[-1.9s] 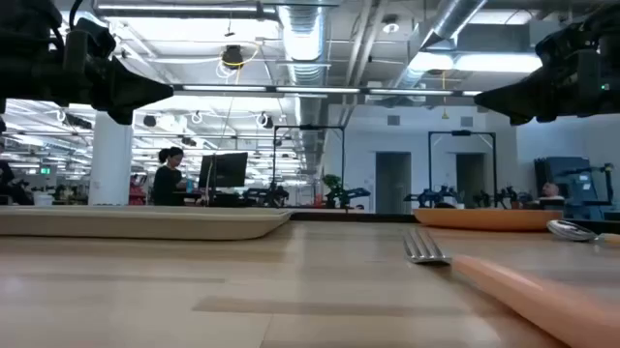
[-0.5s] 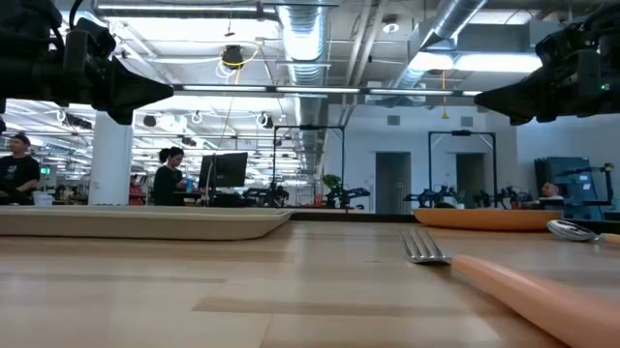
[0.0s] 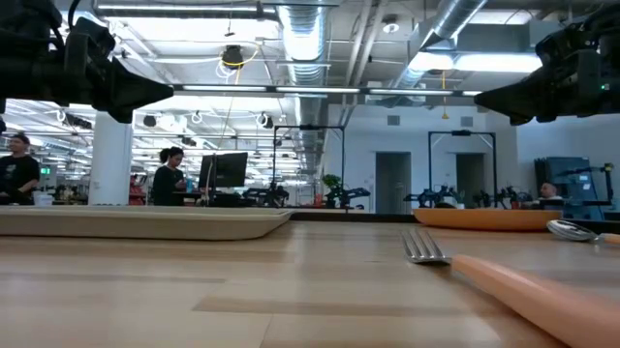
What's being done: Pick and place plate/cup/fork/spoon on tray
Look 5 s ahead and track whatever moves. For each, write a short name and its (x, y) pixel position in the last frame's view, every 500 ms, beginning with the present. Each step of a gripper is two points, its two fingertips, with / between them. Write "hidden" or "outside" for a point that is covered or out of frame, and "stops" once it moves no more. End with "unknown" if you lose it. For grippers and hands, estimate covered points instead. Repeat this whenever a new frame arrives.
beige tray: (124, 221) (124, 221) (124, 221) (124, 221) (124, 221) (126, 222) (130, 222) (133, 222) (138, 222) (146, 215) (158, 186)
robot's left gripper: (173, 95)/(173, 95) (174, 98)/(174, 98) (174, 92)/(174, 92) (136, 153)/(136, 153) (108, 183)/(116, 183) (81, 198)/(94, 204) (85, 210)/(94, 213) (96, 212)/(110, 215) (100, 219)/(108, 221) (121, 201)/(124, 200) (158, 151)/(161, 150)

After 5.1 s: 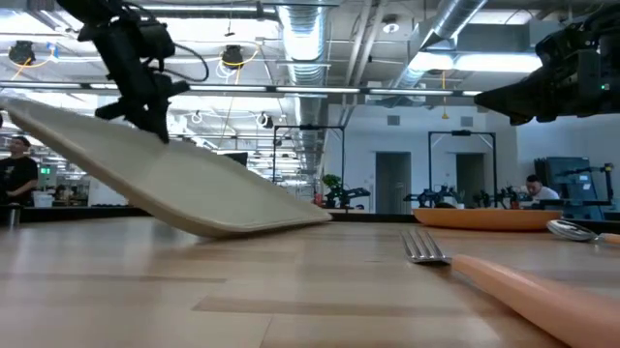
beige tray: (160, 179) (162, 179) (192, 186) (223, 197) (245, 200) (259, 199) (267, 206) (270, 214) (288, 215) (270, 223) (264, 225)
robot's left gripper: (164, 142)/(166, 142) (181, 138)/(183, 138) (227, 148)/(228, 148) (264, 167)/(265, 167) (293, 158)/(293, 158) (308, 157)/(308, 157) (316, 172)/(316, 172) (319, 190)/(319, 191) (328, 191)/(328, 191) (315, 198)/(315, 199) (302, 180)/(302, 181)

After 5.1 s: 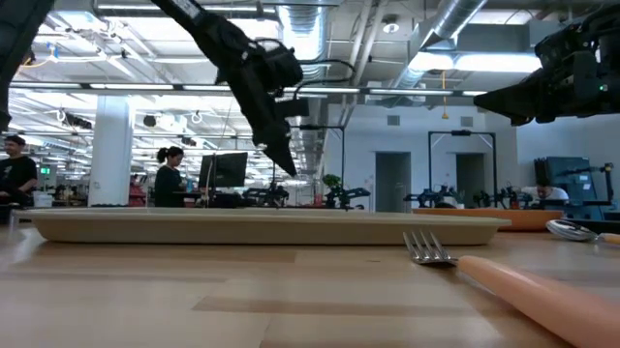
beige tray: (264, 225) (264, 225) (262, 225) (254, 225) (256, 226) (262, 229) (274, 228) (285, 229) stops
fork with orange handle: (523, 289) (523, 289) (523, 289) (523, 289) (528, 291) (540, 295) stops
robot's left gripper: (293, 173)/(293, 174) (223, 195)/(223, 195) (190, 195)/(192, 198) (155, 211)/(155, 215) (163, 216)/(164, 217) (176, 215)/(179, 216) (180, 215)/(183, 216) (183, 215)/(185, 216) (186, 215)/(188, 216) (185, 215)/(189, 216) (181, 211)/(185, 212)

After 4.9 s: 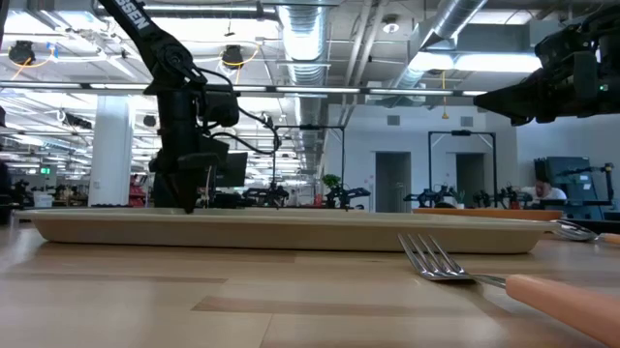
robot's left gripper: (184, 211)/(188, 212) (193, 182)/(197, 182) (232, 138)/(232, 137) (218, 134)/(218, 134) (210, 139)/(210, 139) (177, 134)/(177, 134) (132, 104)/(132, 104) (66, 79)/(66, 79) outside outside outside

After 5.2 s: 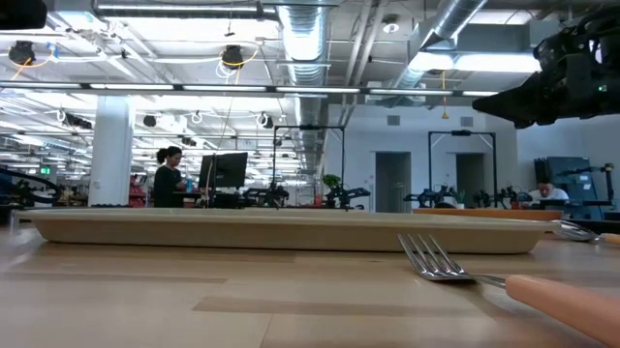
pink cup: hidden hidden (268, 58) (322, 93) (376, 149) (386, 178) (388, 186) (392, 187) (397, 188) (402, 188) (404, 188)
robot's left gripper: outside outside (169, 17)/(169, 17) (310, 90)/(310, 90) (359, 134)/(359, 134) (363, 163)/(363, 163) (362, 164)/(364, 163) (369, 161)/(374, 158) (372, 159)/(377, 155) (376, 156)/(381, 152) (373, 134)/(376, 131)

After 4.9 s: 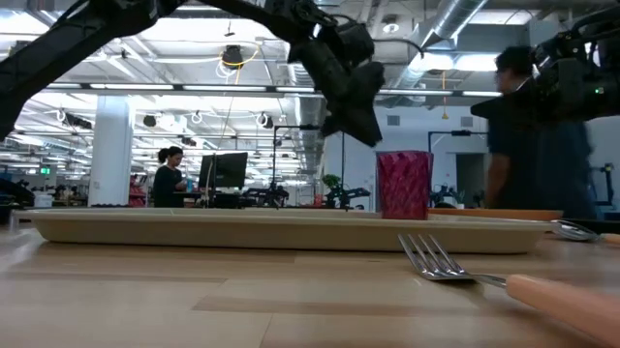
spoon with orange handle: (601, 235) (601, 235) (601, 235) (601, 235) (601, 235) (603, 237) (608, 225) (589, 182) (436, 91) (356, 75) (275, 59)
robot's left gripper: (374, 143)/(378, 139) (368, 121)/(371, 117) (309, 76)/(308, 68) (267, 82)/(265, 74) (266, 83)/(263, 75) (262, 77)/(259, 69) (260, 82)/(256, 74) (252, 79)/(247, 70) (264, 72)/(262, 64) (278, 59)/(288, 56) (259, 56)/(276, 63)
robot's right gripper: (472, 113)/(471, 114) (474, 114)/(474, 115) (485, 162)/(485, 163) (502, 186)/(504, 188) (540, 209)/(540, 210) (574, 229)/(565, 233) (563, 216)/(562, 217) (537, 161)/(537, 162) (445, 53)/(445, 53) (361, 34)/(361, 34) (332, 29)/(332, 29)

